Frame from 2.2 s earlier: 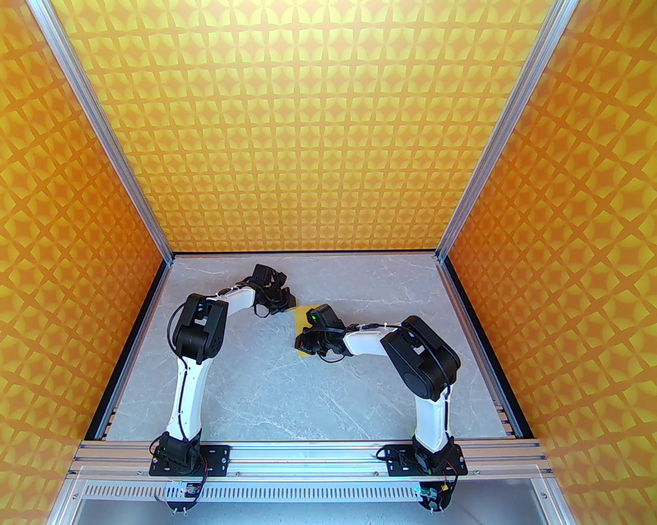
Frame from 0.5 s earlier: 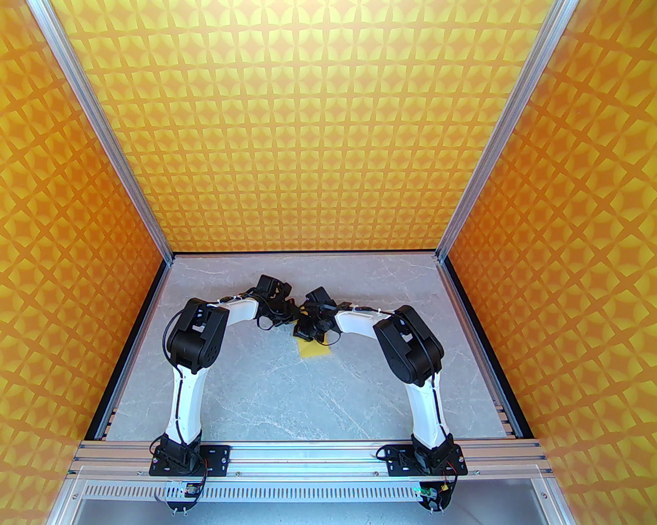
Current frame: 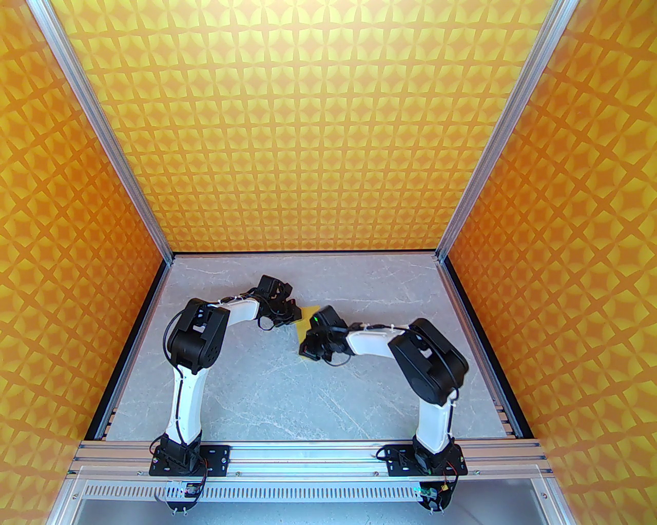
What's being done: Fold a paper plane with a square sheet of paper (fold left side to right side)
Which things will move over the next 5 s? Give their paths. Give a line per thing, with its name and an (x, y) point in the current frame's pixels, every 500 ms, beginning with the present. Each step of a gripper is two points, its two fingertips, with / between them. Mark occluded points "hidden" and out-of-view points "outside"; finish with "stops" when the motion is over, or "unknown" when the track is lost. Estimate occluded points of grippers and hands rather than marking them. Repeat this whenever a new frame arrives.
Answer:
left gripper: (301, 319)/(299, 320) (301, 319)/(299, 320) (304, 315)/(302, 317) (308, 340)/(306, 342) (308, 341)/(306, 342) (308, 341)/(306, 342) (301, 329)/(299, 332) (302, 330)/(300, 333) stops
right gripper: (300, 353)/(302, 356) (307, 358)/(309, 361) (320, 341)/(323, 344) (321, 344)/(323, 346) (315, 341)/(318, 345) (309, 333)/(312, 336) stops

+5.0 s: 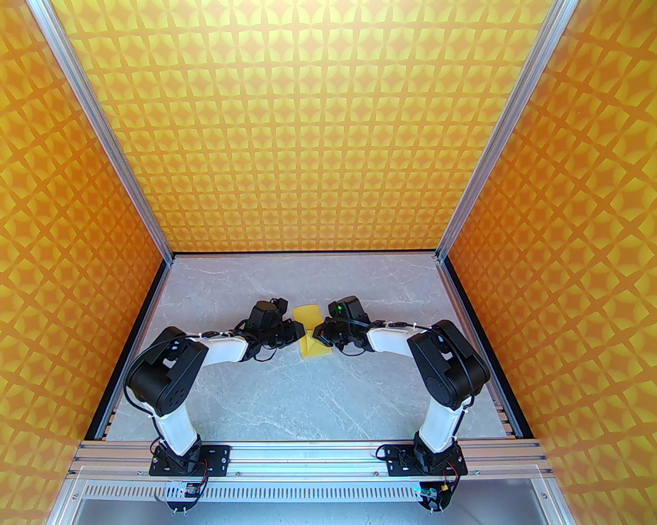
right gripper: (312, 335)/(314, 338) (312, 335)/(314, 338) (312, 335)/(314, 338) (312, 335)/(314, 338) (310, 337)/(312, 340) (307, 341)/(309, 344) (305, 344)/(307, 347) (306, 346)/(308, 349) (306, 349)/(308, 352) stops

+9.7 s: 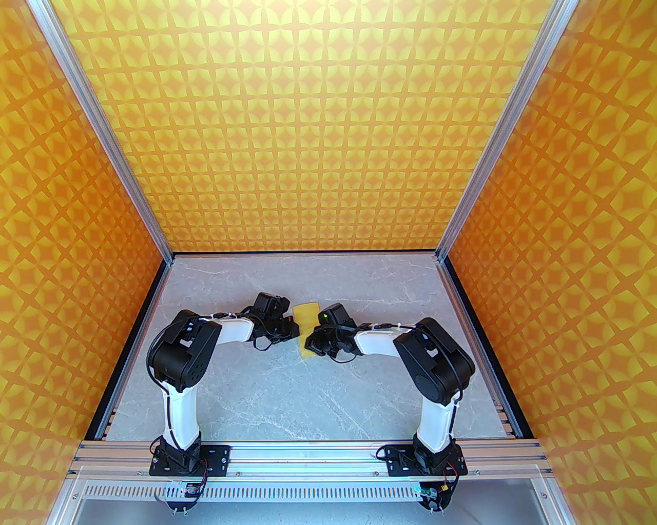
left gripper: (300, 334)/(298, 336) (300, 334)/(298, 336) (300, 334)/(298, 336) (304, 338)/(302, 340) (308, 344)/(305, 346) (306, 349)/(304, 351) (305, 350)/(303, 352) (307, 350)/(305, 352) stops
right gripper: (305, 347)/(307, 349) (307, 337)/(310, 340) (308, 336)/(310, 339) (308, 336)/(311, 339) (309, 336)/(311, 339) (308, 336)/(310, 339) (308, 336)/(310, 340) (309, 337)/(311, 340) (312, 336)/(314, 340) (319, 332)/(321, 334) (326, 327)/(328, 330)

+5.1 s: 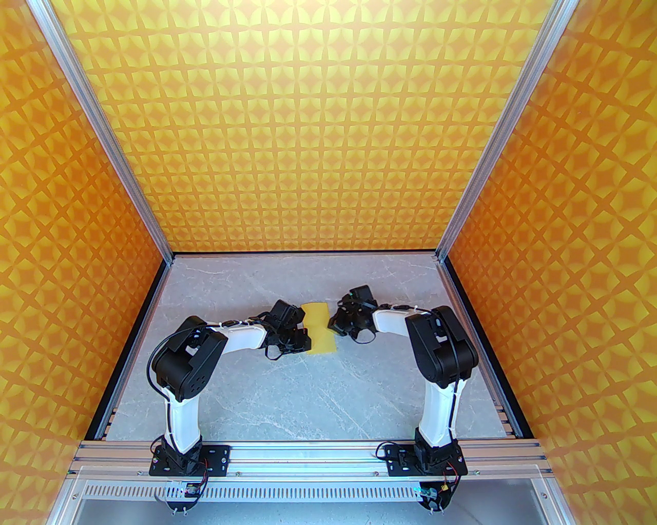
left gripper: (311, 348)/(309, 350) (311, 348)/(309, 350) (311, 349)/(309, 351) (315, 343)/(313, 345) (319, 340)/(317, 341) (316, 344)/(314, 345) (309, 344)/(307, 346) (305, 341)/(302, 344) (308, 331)/(306, 334) (311, 320)/(309, 323) (313, 314)/(311, 317)

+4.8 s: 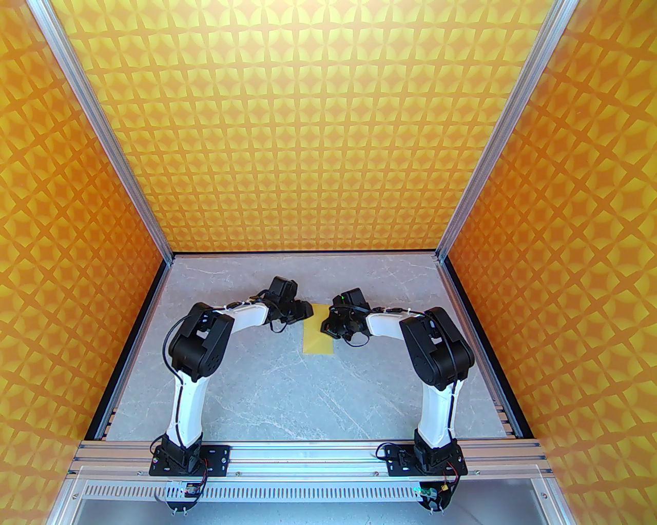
yellow folded paper: (318, 329) (318, 329) (318, 329) (317, 328) (317, 328) (319, 327) (321, 326) (319, 326) (299, 312) (295, 321) (304, 333)
left gripper: (313, 314)/(311, 317) (313, 315)/(311, 318) (314, 309)/(312, 311) (315, 305)/(313, 307) (318, 310)/(315, 313) (319, 319)/(317, 324) (316, 328)/(314, 332) (311, 333)/(309, 336) (303, 321)/(301, 324) (311, 326)/(309, 330) (322, 333)/(318, 338)
right gripper: (320, 330)/(322, 333) (323, 332)/(325, 334) (326, 344)/(328, 347) (325, 344)/(327, 347) (325, 344)/(327, 347) (325, 344)/(327, 347) (325, 344)/(327, 347) (328, 339)/(331, 342) (340, 318)/(343, 323) (357, 318)/(360, 322) (358, 327)/(361, 330)

